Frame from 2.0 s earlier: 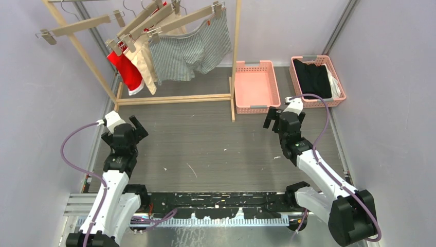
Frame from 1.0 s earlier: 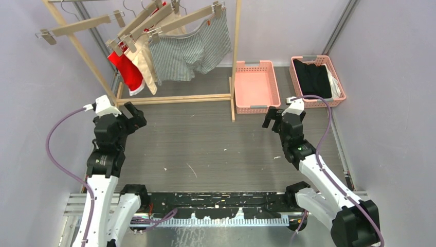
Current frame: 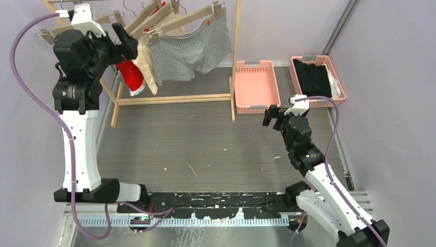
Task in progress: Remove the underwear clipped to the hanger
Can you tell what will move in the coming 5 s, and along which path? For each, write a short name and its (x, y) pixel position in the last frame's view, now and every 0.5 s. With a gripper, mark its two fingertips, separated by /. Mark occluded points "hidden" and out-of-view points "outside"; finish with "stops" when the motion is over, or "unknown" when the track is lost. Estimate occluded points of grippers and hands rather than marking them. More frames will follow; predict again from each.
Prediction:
robot's left gripper: (110, 44)/(136, 40) (88, 36)/(115, 29) (93, 37)/(117, 30) (97, 37)/(120, 29) (108, 37)/(129, 31) (107, 30)/(128, 25) (105, 23)/(122, 20) (110, 29)/(125, 28) (106, 25)/(123, 23) (107, 17)/(122, 15) (122, 21)/(136, 20)
robot's right gripper: (266, 110)/(288, 111) (264, 113)/(285, 114) (262, 114)/(283, 114) (262, 115)/(282, 115) (261, 116)/(281, 115) (259, 117)/(279, 116) (258, 117)/(279, 116) (257, 117)/(278, 116) (255, 118)/(275, 116) (253, 119)/(273, 116) (252, 120)/(271, 117)

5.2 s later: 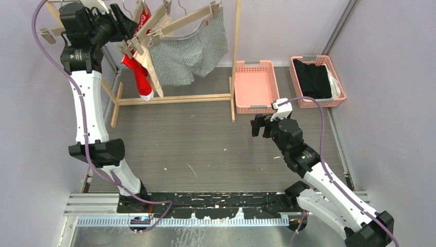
red underwear: (140, 59) (141, 54) (142, 49) (141, 46) (139, 44) (133, 55) (144, 114) (168, 141) (178, 136) (186, 136) (188, 136)
wooden clip hanger: (134, 25) (133, 24) (132, 22) (129, 22) (125, 22) (121, 33) (136, 93) (159, 124) (171, 119) (178, 116) (180, 116)
robot's left gripper: (124, 25)/(136, 23) (126, 28)/(135, 27) (130, 29)/(131, 29) (127, 25)/(128, 25) (122, 28)/(124, 28) (117, 41)/(120, 41) (130, 105)/(132, 105) (155, 133)/(156, 134) (166, 124)/(167, 125) (170, 124)/(170, 125) (170, 125)/(171, 126)
robot's right gripper: (252, 121)/(271, 117) (251, 121)/(271, 118) (251, 121)/(271, 117) (251, 121)/(271, 117) (251, 122)/(271, 118) (251, 122)/(271, 118) (245, 121)/(264, 116) (230, 110)/(248, 103) (210, 99)/(221, 84) (201, 99)/(208, 84) (200, 98)/(206, 83)

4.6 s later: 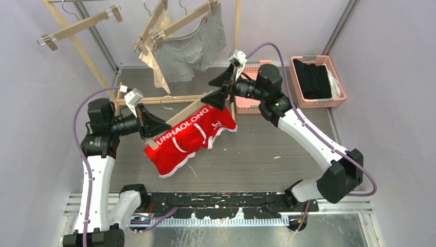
red underwear: (188, 137) (187, 136) (168, 152) (158, 159) (173, 140) (174, 141) (181, 139) (190, 138) (192, 137) stops
wooden clip hanger: (180, 116) (180, 116) (179, 112) (178, 107) (180, 96) (187, 94) (194, 91) (199, 89) (200, 88) stops
robot's left gripper: (170, 124)/(171, 125) (170, 124)/(171, 125) (170, 121)/(171, 122) (170, 113)/(171, 114) (171, 104)/(171, 105) (180, 101)/(181, 102) (187, 99)/(188, 100) (193, 97)/(193, 98) (193, 97)/(194, 98) (192, 98)/(198, 104) (186, 101)/(194, 108)
robot's right gripper: (201, 99)/(208, 83) (199, 99)/(205, 85) (202, 94)/(203, 91) (200, 97)/(206, 85) (210, 94)/(217, 83) (207, 92)/(210, 83) (206, 87)/(208, 79) (204, 80)/(204, 80) (204, 81)/(204, 79) (202, 82)/(203, 80) (207, 82)/(207, 81)

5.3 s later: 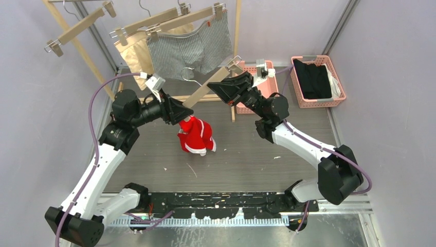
red underwear: (196, 135) (199, 141) (202, 147) (202, 147) (202, 147) (200, 147) (206, 141) (228, 118) (255, 88) (268, 71) (262, 76)
wooden clip hanger: (205, 89) (206, 89) (207, 89) (197, 89) (171, 93) (145, 123) (129, 115) (121, 90) (117, 74) (110, 78) (103, 83)
robot's left gripper: (186, 105)/(192, 110) (187, 107)/(193, 112) (194, 106)/(195, 107) (185, 103)/(186, 104) (161, 116)/(162, 116) (137, 144)/(139, 145) (123, 143)/(125, 144) (116, 115)/(118, 115) (109, 90)/(111, 90) (106, 107)/(108, 107) (100, 115)/(103, 115)
robot's right gripper: (208, 83)/(209, 81) (209, 83)/(210, 81) (208, 83)/(209, 82) (207, 90)/(212, 81) (198, 120)/(208, 111) (204, 157)/(217, 147) (213, 150)/(213, 150) (234, 118)/(235, 118) (261, 85)/(263, 85) (273, 69)/(275, 69) (269, 72)/(270, 72)

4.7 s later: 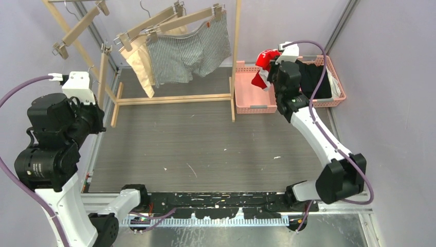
red underwear: (268, 68) (258, 84) (257, 89) (256, 91) (256, 93) stops
wooden clip hanger: (103, 83) (104, 83) (111, 48) (102, 32) (98, 26) (100, 23) stops
robot's left gripper: (100, 111)/(102, 111) (100, 112)/(102, 112) (111, 61)/(113, 61) (100, 53)/(102, 53) (96, 43)/(98, 43) (100, 41)/(102, 41) (98, 42)/(104, 41) (79, 42)/(95, 40) (67, 40)/(84, 38) (95, 24)/(109, 25) (104, 21)/(122, 24)
robot's right gripper: (274, 65)/(275, 65) (264, 78)/(265, 78) (262, 85)/(263, 85) (260, 89)/(261, 89) (259, 93)/(260, 93) (259, 96)/(260, 96) (255, 95)/(265, 96) (257, 92)/(270, 93) (261, 85)/(274, 86) (254, 88)/(267, 87) (252, 89)/(265, 88)

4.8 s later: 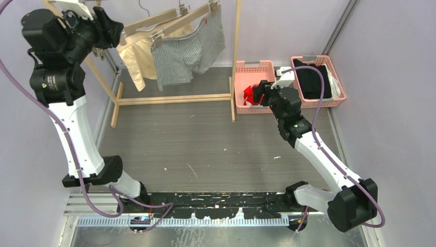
beige underwear: (148, 50) (148, 50) (149, 50) (152, 48) (154, 46) (151, 47) (155, 46) (158, 42) (159, 36) (156, 32) (148, 37)
wooden clip hanger: (149, 22) (149, 22) (149, 22) (152, 20) (155, 19) (154, 20) (156, 19) (154, 18) (149, 17) (142, 16) (137, 18)
robot's left gripper: (107, 21)/(122, 23) (104, 21)/(123, 24) (110, 17)/(129, 21) (117, 18)/(135, 22) (122, 21)/(138, 25) (124, 22)/(138, 25) (128, 25)/(141, 28) (134, 30)/(140, 32) (138, 32)/(139, 32) (135, 30)/(136, 30) (130, 32)/(132, 32)
robot's right gripper: (254, 88)/(267, 87) (252, 91)/(265, 90) (250, 94)/(264, 92) (248, 95)/(261, 94) (246, 97)/(259, 94) (242, 99)/(255, 97) (241, 100)/(254, 98) (240, 101)/(253, 98) (239, 101)/(252, 98) stops

